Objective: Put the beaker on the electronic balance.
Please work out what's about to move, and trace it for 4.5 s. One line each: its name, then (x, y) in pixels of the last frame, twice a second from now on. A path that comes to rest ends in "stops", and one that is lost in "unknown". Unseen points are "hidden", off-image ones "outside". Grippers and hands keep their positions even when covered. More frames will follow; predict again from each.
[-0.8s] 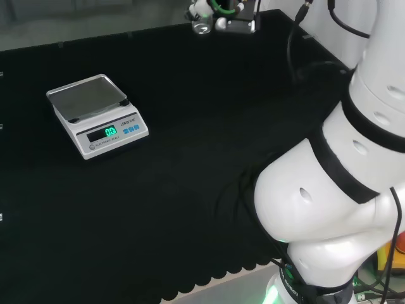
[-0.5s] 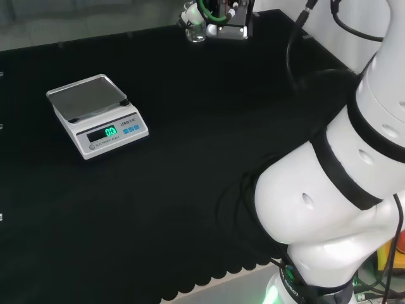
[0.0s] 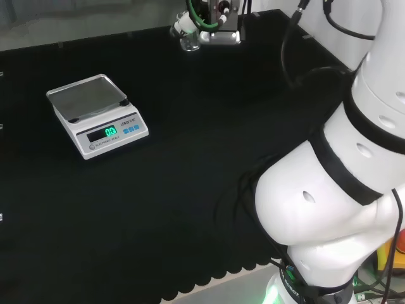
clear glass beaker: (189, 32) (173, 34) (141, 40) (109, 46) (83, 56) (86, 76) (89, 85) stops
robot's hand: (192, 34) (178, 36) (156, 41) (112, 46) (87, 59) (90, 81) (92, 86) (98, 95) (78, 52) (99, 42)

